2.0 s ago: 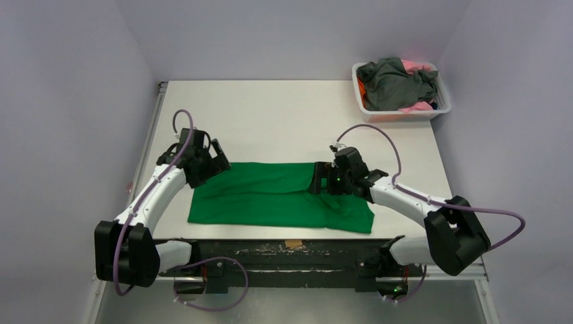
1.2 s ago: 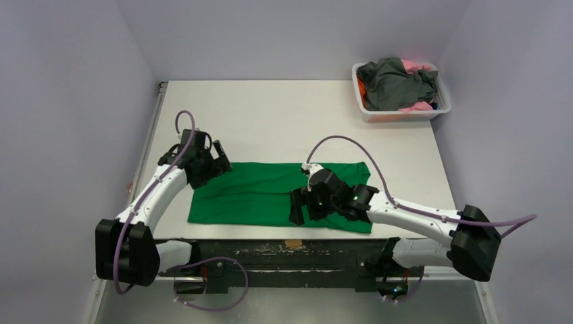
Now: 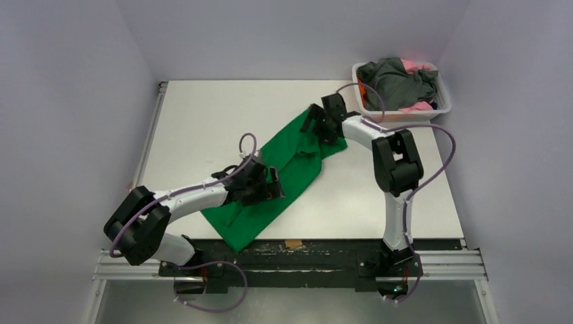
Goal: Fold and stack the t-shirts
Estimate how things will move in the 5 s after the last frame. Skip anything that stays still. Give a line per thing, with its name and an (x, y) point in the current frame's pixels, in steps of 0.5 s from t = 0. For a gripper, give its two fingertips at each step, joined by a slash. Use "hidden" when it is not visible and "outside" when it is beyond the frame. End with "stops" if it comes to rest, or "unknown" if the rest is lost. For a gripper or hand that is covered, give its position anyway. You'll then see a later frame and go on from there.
green t-shirt: (273, 177) (285, 174) (292, 173) (288, 172) (288, 172) (289, 164) (290, 157) (291, 156) (291, 163) (291, 167) (291, 158)
robot's left gripper: (262, 202)/(284, 196) (314, 197)/(336, 193) (302, 199)/(325, 198) (290, 202)/(315, 205) (242, 216)/(267, 217) (228, 224)/(253, 221) (239, 221)/(261, 219) (253, 217)/(262, 216) (261, 215)/(261, 215) (261, 232)/(261, 232) (269, 192)/(269, 192)
robot's right gripper: (301, 131)/(319, 141) (278, 106)/(293, 112) (285, 103)/(302, 109) (306, 95)/(325, 101) (294, 163)/(316, 162) (282, 170)/(304, 169) (288, 160)/(310, 159) (309, 197)/(329, 197) (314, 217)/(316, 217) (322, 230)/(322, 230) (312, 192)/(312, 192)

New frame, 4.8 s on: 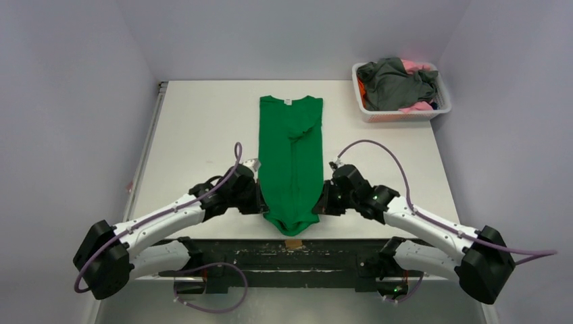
green t-shirt: (291, 163) (291, 146) (290, 141) (290, 141) (290, 141) (290, 142) (291, 153) (288, 179) (289, 172) (289, 167) (289, 162)
robot's left gripper: (269, 209)/(269, 209) (266, 165)/(266, 165) (264, 145)/(265, 145) (245, 148)/(267, 141) (247, 182)/(263, 176) (258, 182)/(266, 179) (261, 193)/(261, 193) (250, 202)/(250, 202) (252, 170)/(252, 170) (254, 150)/(254, 150) (242, 146)/(261, 137)
robot's right gripper: (314, 211)/(314, 211) (314, 165)/(314, 165) (314, 145)/(314, 145) (314, 141)/(330, 147) (316, 173)/(326, 176) (318, 176)/(322, 178) (320, 194)/(320, 194) (326, 209)/(326, 209) (329, 170)/(329, 170) (325, 141)/(325, 141) (314, 130)/(329, 136)

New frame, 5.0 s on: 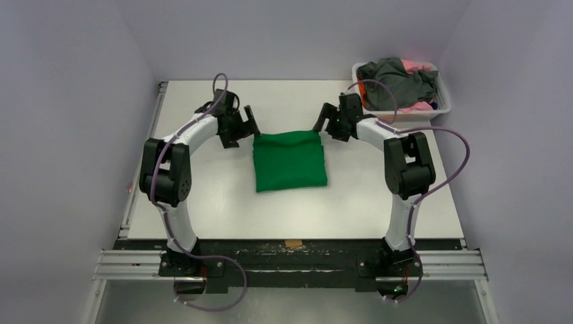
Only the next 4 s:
green t-shirt: (289, 161) (289, 160) (289, 158) (246, 136) (209, 120) (196, 114) stops
robot's left gripper: (240, 145)/(260, 136) (244, 163)/(262, 154) (261, 154)/(261, 154) (219, 119)/(219, 119) (177, 107)/(177, 107) (158, 98)/(180, 93) (181, 106)/(207, 96) (218, 195)/(242, 192) unknown
robot's right gripper: (314, 128)/(331, 135) (309, 149)/(326, 153) (315, 150)/(333, 154) (334, 148)/(355, 153) (340, 147)/(362, 154) (340, 148)/(363, 155) (346, 148)/(368, 155) (363, 171)/(385, 182) unknown

